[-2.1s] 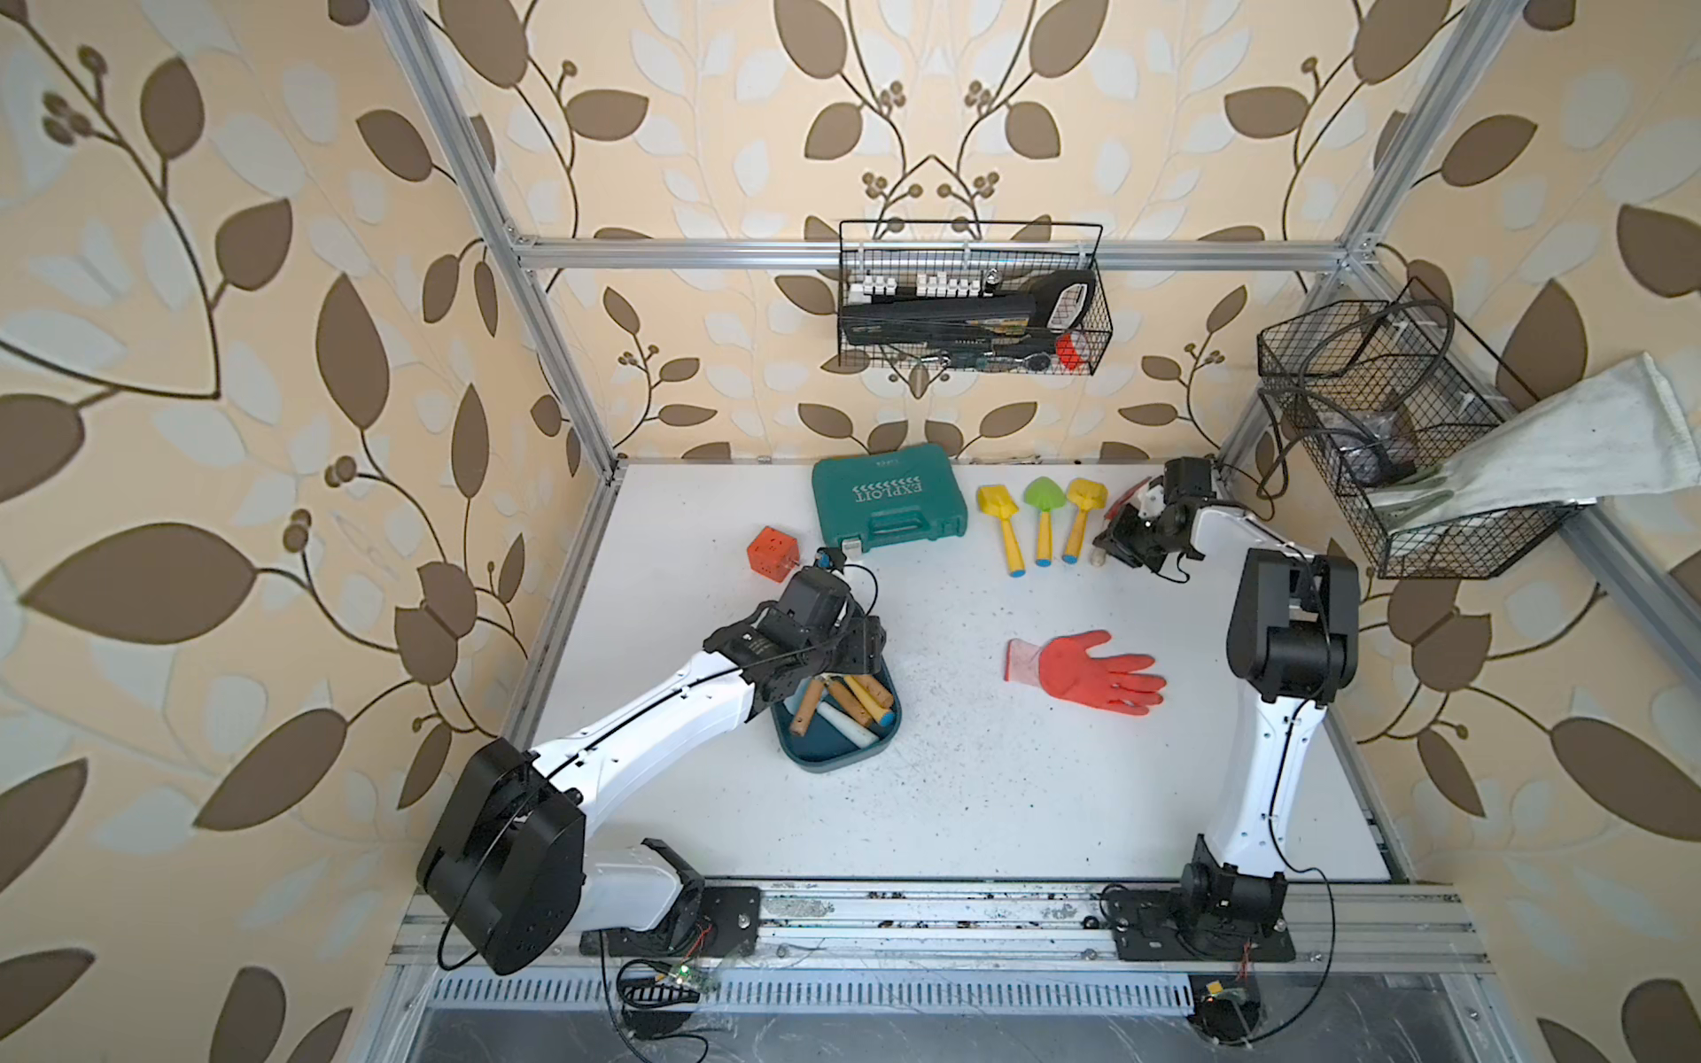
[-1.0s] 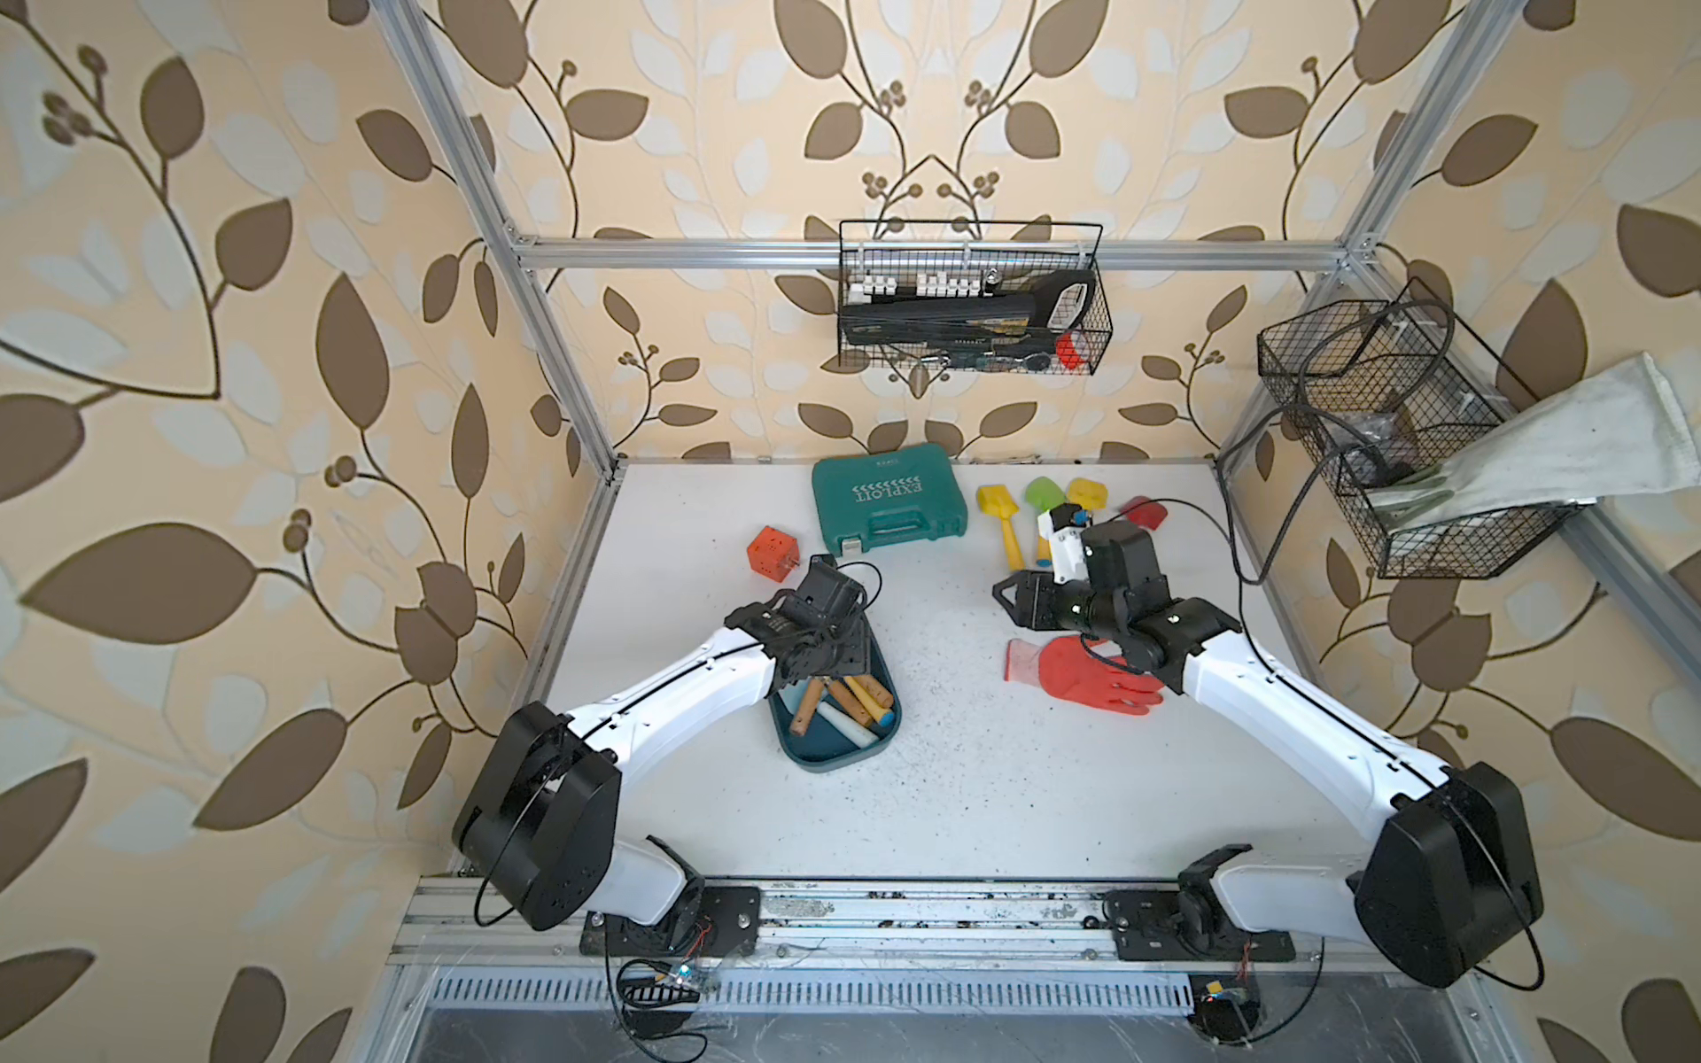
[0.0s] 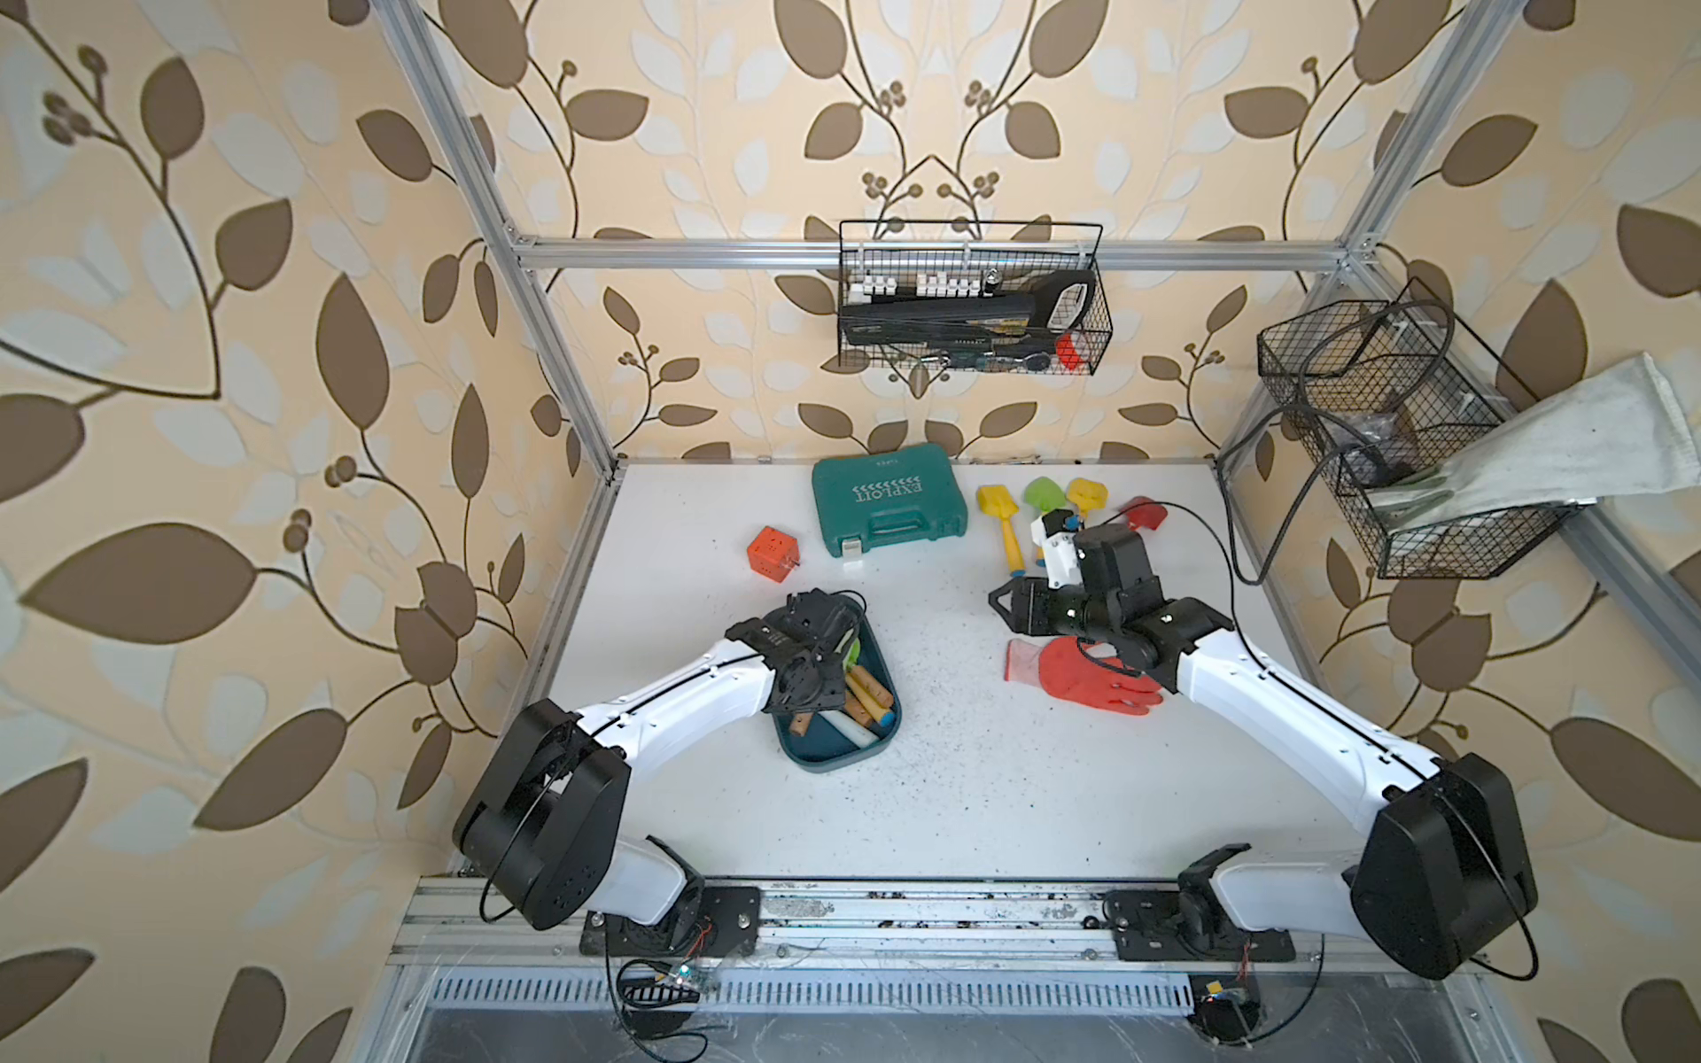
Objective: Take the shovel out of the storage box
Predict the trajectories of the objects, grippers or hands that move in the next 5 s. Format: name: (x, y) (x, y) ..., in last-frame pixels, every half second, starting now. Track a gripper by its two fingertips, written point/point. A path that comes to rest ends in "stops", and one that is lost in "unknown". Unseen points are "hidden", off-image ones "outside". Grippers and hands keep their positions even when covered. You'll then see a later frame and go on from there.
pale green shovel with wooden handle: (821, 672) (821, 669) (821, 650) (862, 544) (912, 516) (939, 511) (966, 505) (967, 505) (970, 507) (1047, 520) (1151, 518)
robot's left gripper: (798, 694)/(830, 691) (797, 704)/(822, 703) (806, 687)/(821, 686) (855, 595)/(870, 594) (912, 563)/(925, 565) (933, 563)/(945, 565) (960, 567)/(970, 570) (967, 566)/(976, 570) (957, 567)/(983, 578) (870, 600)/(910, 606) (827, 624)/(872, 628)
robot's right gripper: (990, 598)/(1019, 599) (993, 595)/(1022, 596) (993, 595)/(1022, 596) (992, 597)/(1018, 596) (958, 600)/(976, 591) (948, 609)/(961, 598) (945, 610)/(952, 600) (946, 607)/(949, 601) (950, 604)/(953, 600) (1016, 594)/(1027, 595) (1128, 582)/(1142, 587)

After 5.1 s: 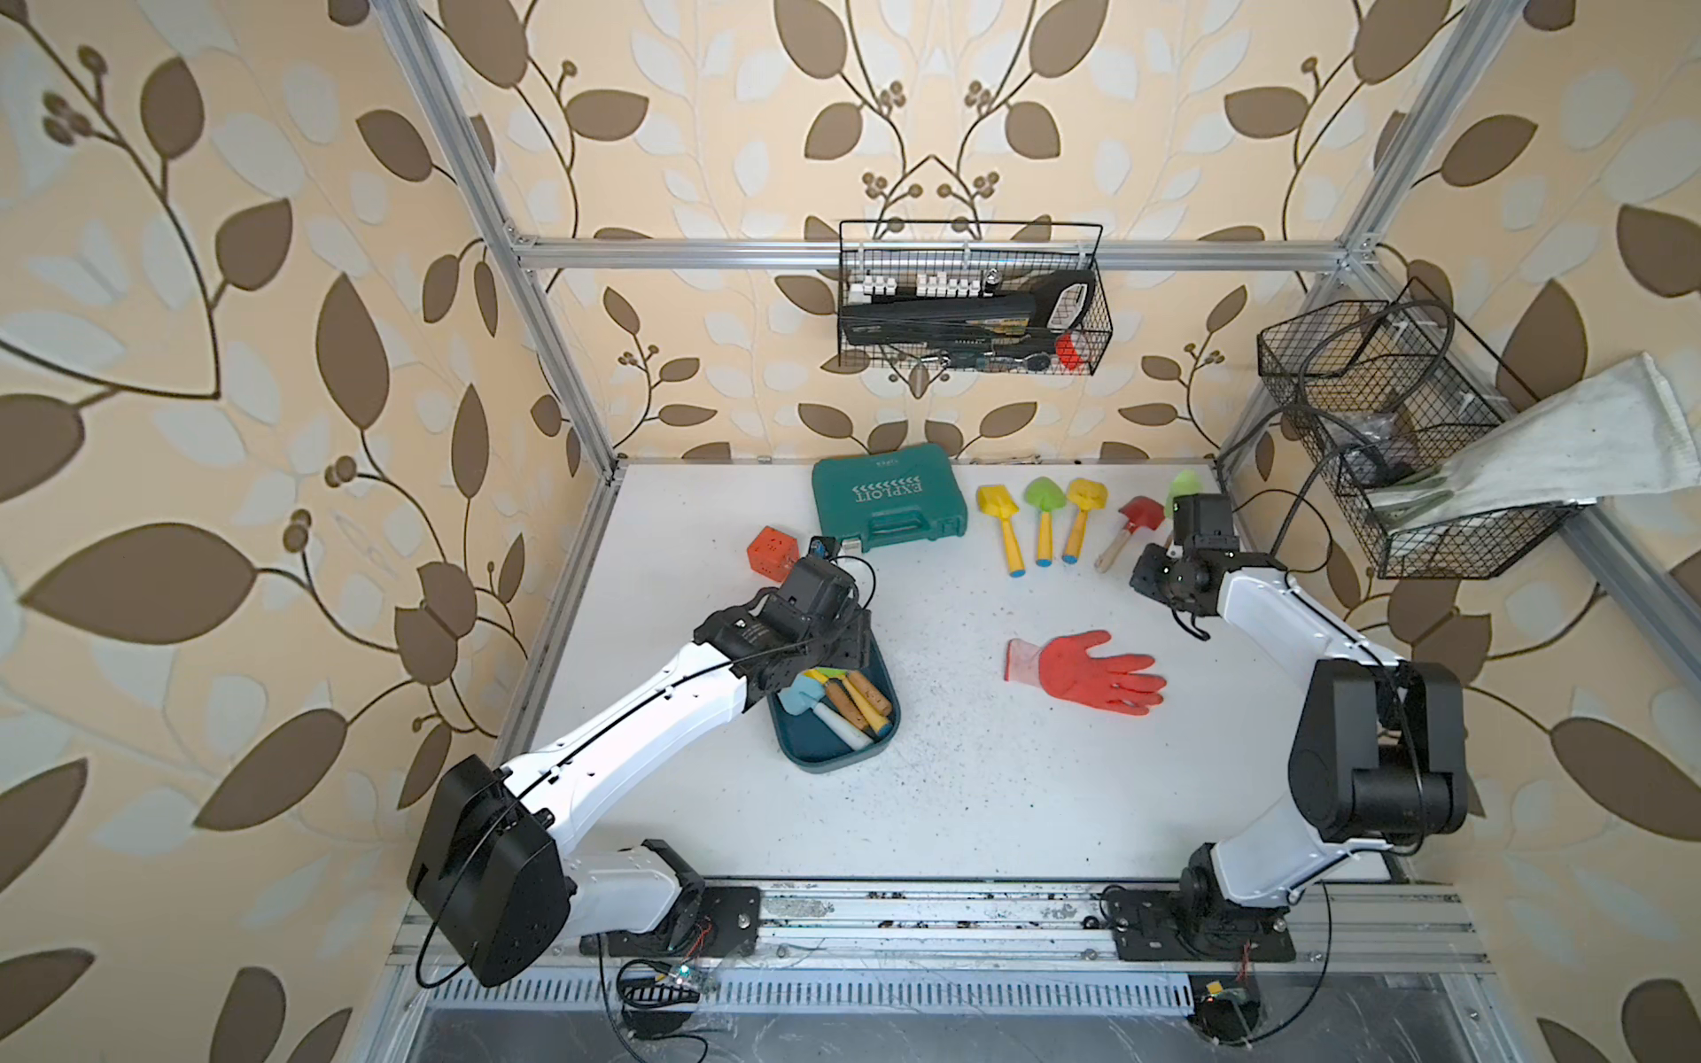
pale green shovel with wooden handle: (1180, 516) hidden hidden hidden hidden (1177, 550) stops
bright green shovel with wooden handle: (848, 667) (848, 667) (848, 667) (848, 667) (848, 667) (848, 667) (848, 667) (848, 667) (848, 667) (843, 632) (868, 567)
robot's left gripper: (819, 629)/(867, 632) (815, 636)/(862, 640) (814, 638)/(860, 642) (814, 639)/(861, 642) (807, 636)/(860, 638) (813, 661)/(851, 655) (845, 687)/(870, 675) (854, 695)/(879, 682) (861, 694)/(874, 687) (851, 678)/(864, 672) (867, 616)/(881, 615)
robot's right gripper: (1147, 578)/(1160, 584) (1151, 591)/(1163, 597) (1155, 587)/(1170, 595) (1146, 580)/(1172, 593) (1111, 539)/(1148, 550) (1026, 633)/(1057, 633) (1019, 628)/(1050, 628) (1025, 627)/(1056, 628) (1033, 625)/(1064, 627) (1032, 624)/(1062, 626) (1017, 621)/(1044, 620)

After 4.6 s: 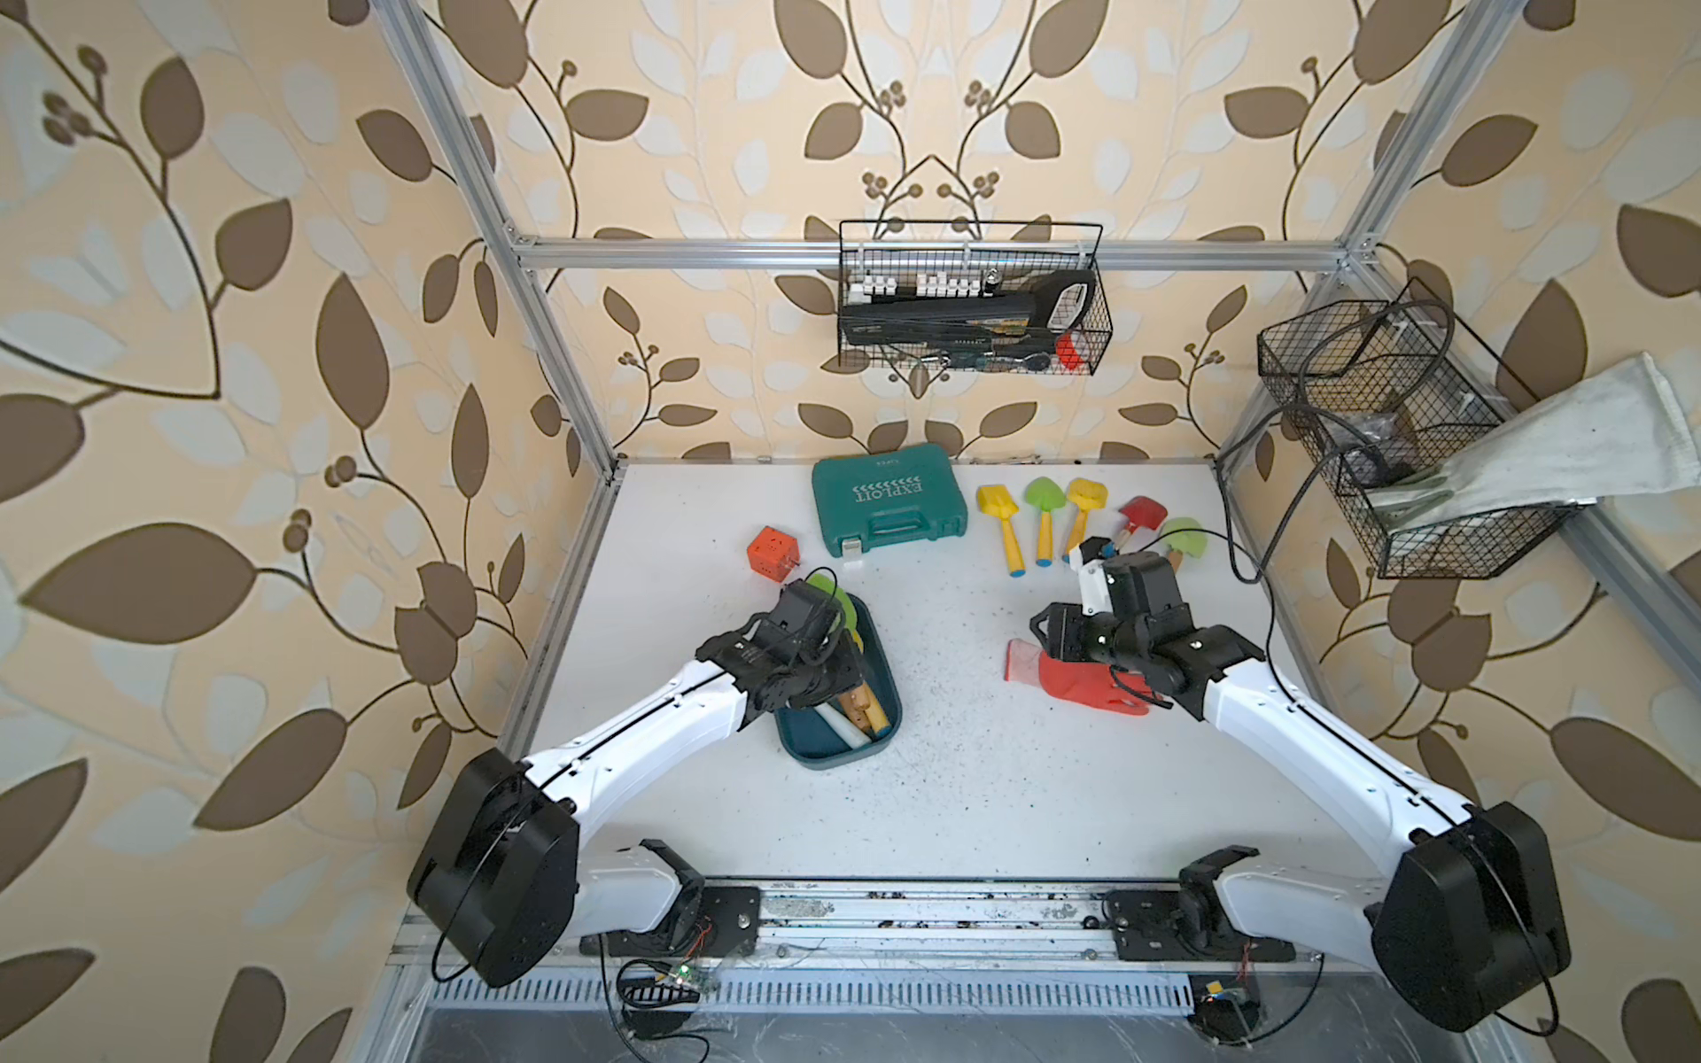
bright green shovel with wooden handle: (843, 627) (872, 558) (889, 567) (902, 559) (918, 551) (923, 548) (928, 546) (959, 568) (989, 588) (968, 591) (962, 586)
robot's left gripper: (849, 673)/(862, 667) (874, 610)/(887, 610) (887, 614)/(899, 618) (908, 604)/(918, 609) (925, 599)/(933, 605) (936, 596)/(944, 601) (932, 592)/(950, 604) (863, 603)/(903, 611) (812, 638)/(860, 639) stops
robot's right gripper: (1032, 624)/(1061, 626) (1010, 621)/(1035, 619) (945, 656)/(958, 644) (926, 663)/(935, 647) (923, 654)/(927, 637) (920, 647)/(921, 638) (920, 645)/(921, 639) (966, 649)/(975, 646) (998, 666)/(1012, 664) (983, 664)/(996, 662) (976, 650)/(989, 648)

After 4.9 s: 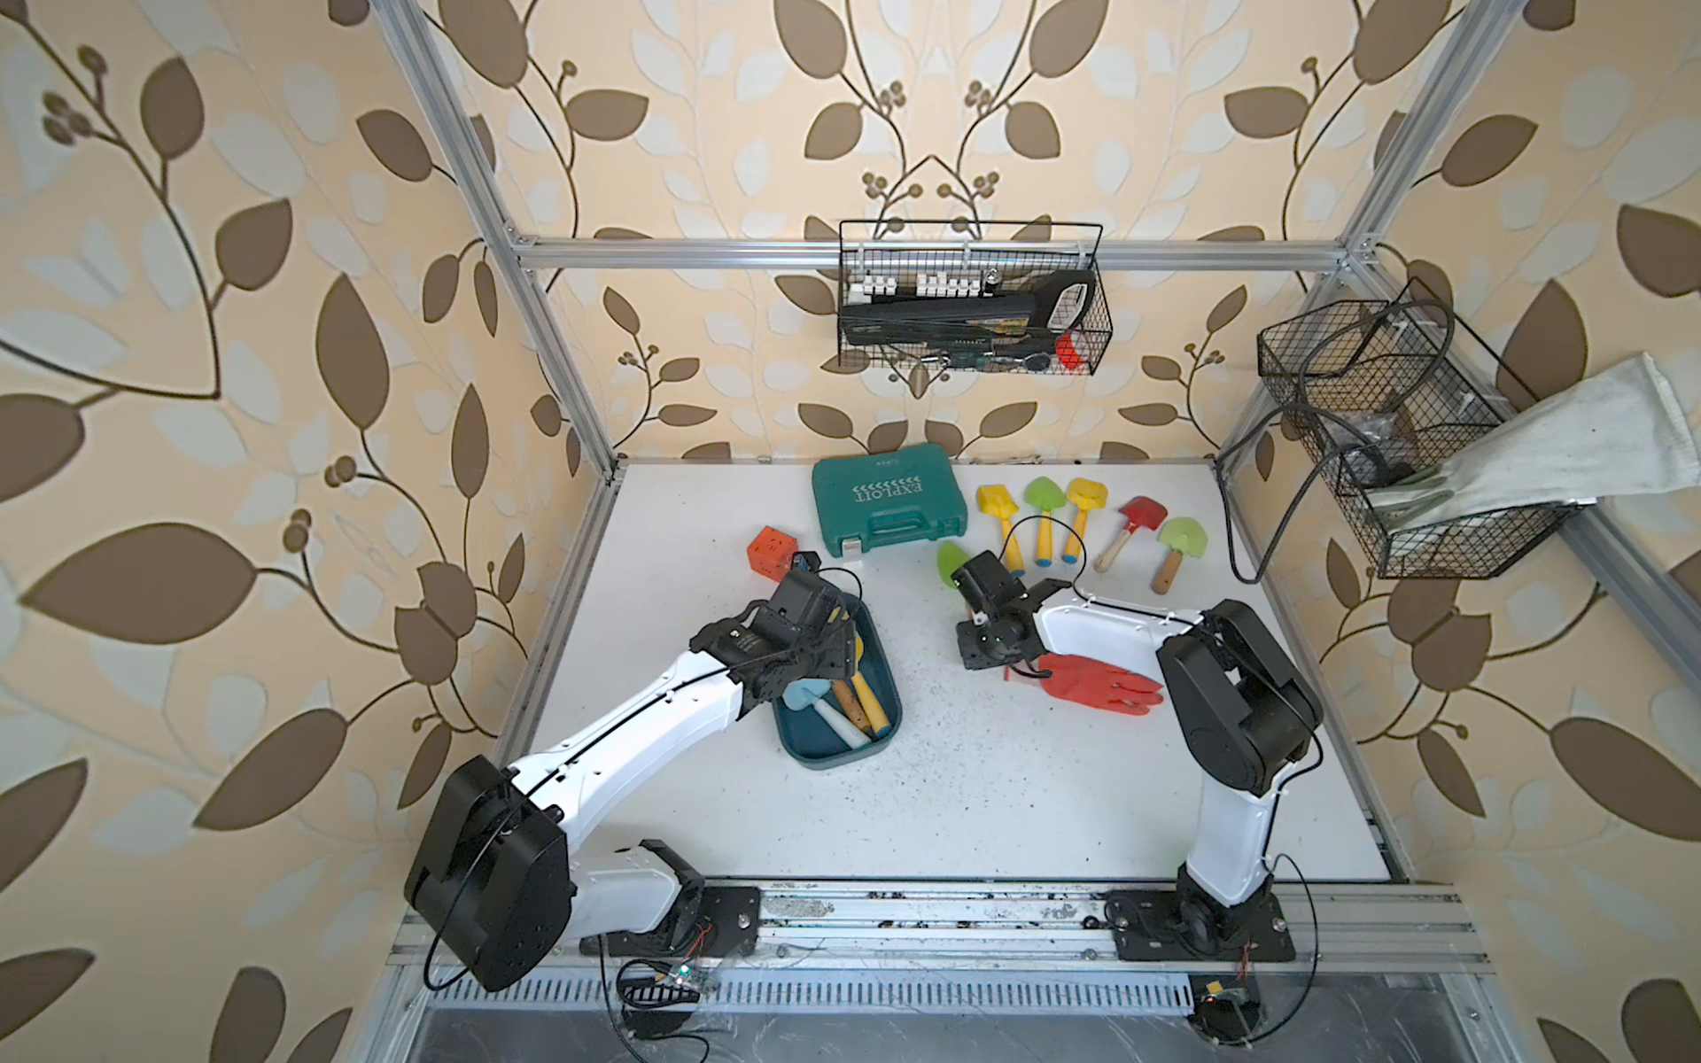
robot's left gripper: (801, 643)/(850, 644) (801, 643)/(850, 644) (801, 644)/(850, 645) (788, 656)/(836, 651) (805, 683)/(840, 677) (820, 696)/(847, 691) (838, 691)/(853, 689) (841, 687)/(846, 686) (834, 695)/(856, 692) (845, 695)/(859, 693) (831, 693)/(845, 691)
robot's right gripper: (976, 651)/(989, 649) (974, 646)/(990, 643) (971, 648)/(999, 643) (995, 622)/(1028, 617) stops

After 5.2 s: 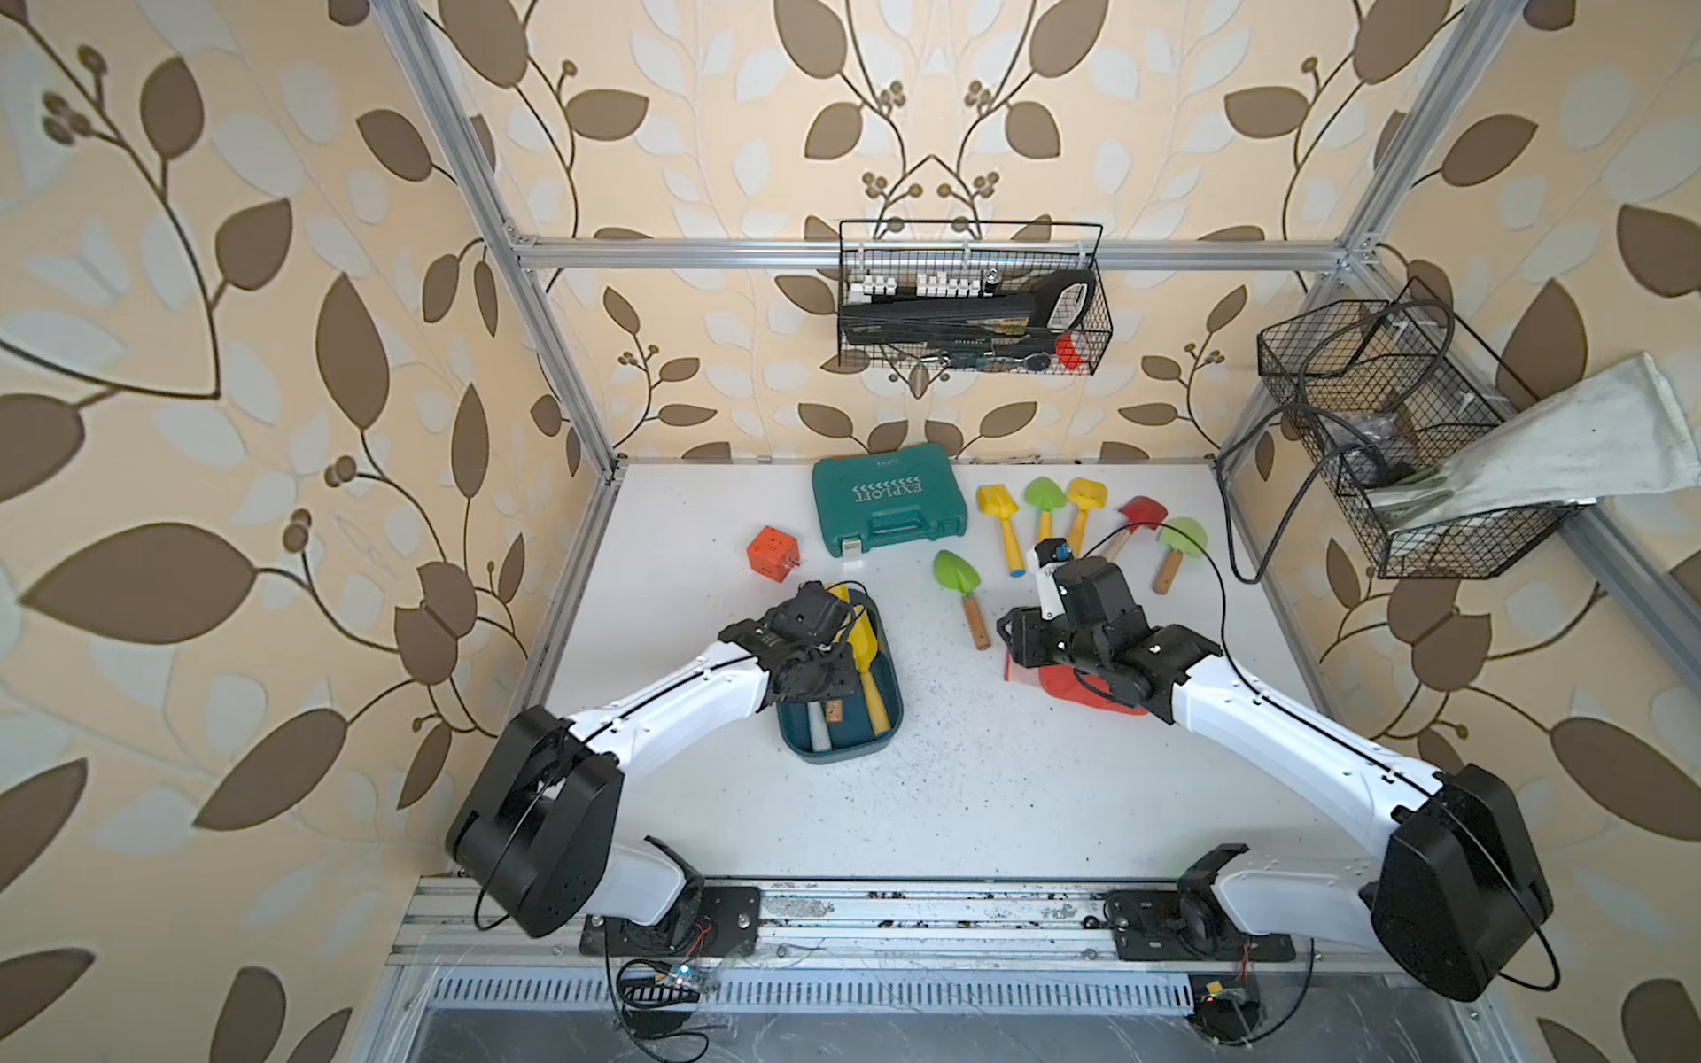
yellow shovel with wooden handle: (835, 648) (853, 616) (872, 584) (897, 565) (914, 563) (926, 563) (976, 560) (1009, 571) (1010, 583) stops
robot's left gripper: (828, 680)/(842, 678) (834, 649)/(847, 649) (878, 622)/(889, 625) (913, 607)/(922, 610) (926, 610)/(934, 614) (914, 610)/(936, 622) (835, 622)/(877, 623) (790, 647)/(836, 646) stops
robot's right gripper: (998, 626)/(1028, 623) (961, 635)/(987, 626) (921, 668)/(935, 648) (917, 672)/(924, 652) (918, 663)/(921, 652) (924, 656)/(926, 651) (977, 637)/(987, 634) (1026, 648)/(1039, 646) stops

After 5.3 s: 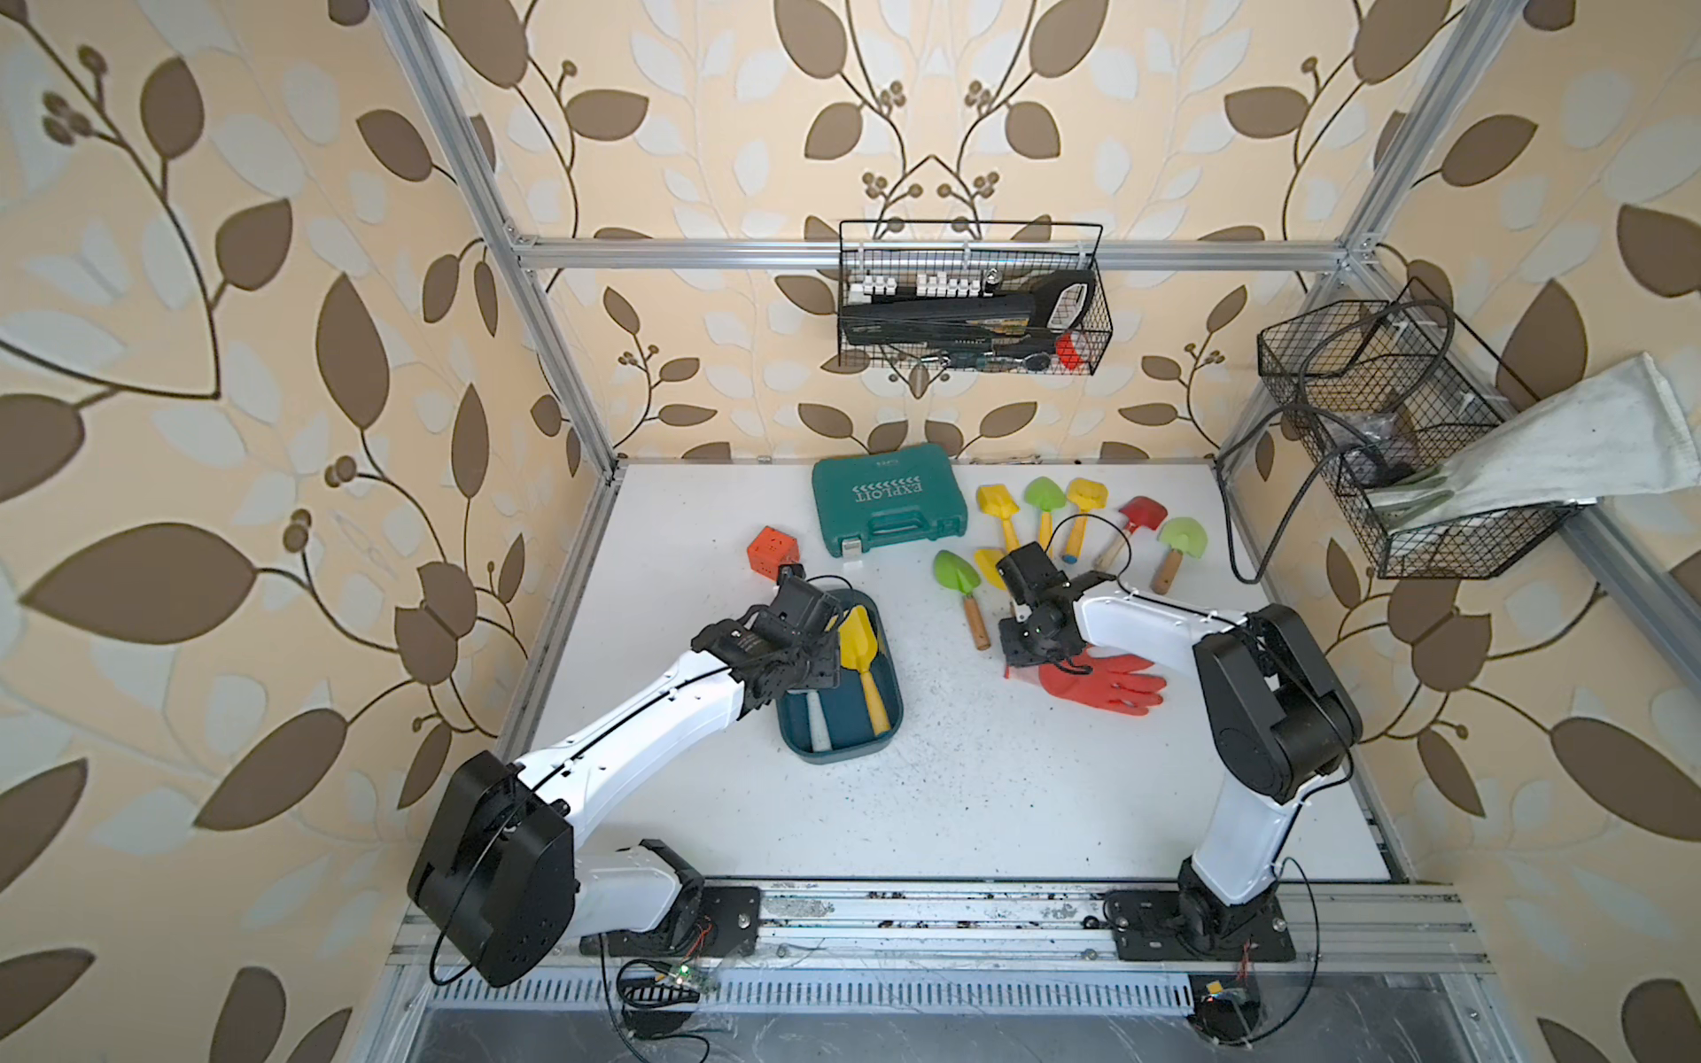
robot's left gripper: (783, 659)/(830, 658) (782, 660)/(830, 659) (782, 660)/(830, 659) (782, 660)/(830, 659) (782, 660)/(831, 658) (808, 674)/(853, 671) (834, 695)/(874, 688) (856, 693)/(883, 688) (860, 691)/(885, 686) stops
robot's right gripper: (1021, 652)/(1033, 650) (1021, 651)/(1033, 649) (1019, 651)/(1035, 648) (1016, 647)/(1037, 644) (1023, 623)/(1054, 620) stops

